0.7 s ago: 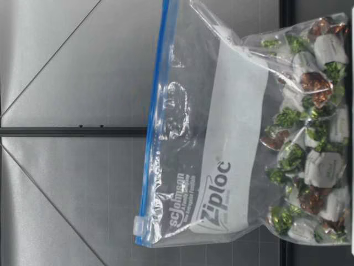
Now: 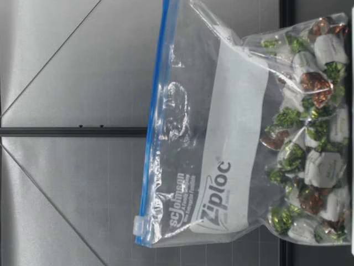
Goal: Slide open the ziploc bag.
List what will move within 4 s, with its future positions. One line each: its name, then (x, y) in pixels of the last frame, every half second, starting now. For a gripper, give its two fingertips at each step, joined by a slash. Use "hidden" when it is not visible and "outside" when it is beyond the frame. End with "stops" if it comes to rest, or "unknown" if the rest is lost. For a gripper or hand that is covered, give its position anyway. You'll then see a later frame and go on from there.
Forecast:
white zipper slider: (140, 226) (140, 226) (140, 226) (140, 225) (137, 223) (139, 221) (144, 220) (144, 200) (151, 139)
robot's left gripper: outside outside outside (161, 265)/outside (154, 262)/(152, 263) (154, 263)/(153, 263) outside (156, 265)/outside outside
robot's right gripper: outside outside (16, 182)/(56, 166) (61, 222)/(95, 199) (89, 236)/(121, 211) (124, 238)/(150, 212) (135, 229)/(145, 220) (140, 211)/(143, 209) (152, 133)/(154, 134)

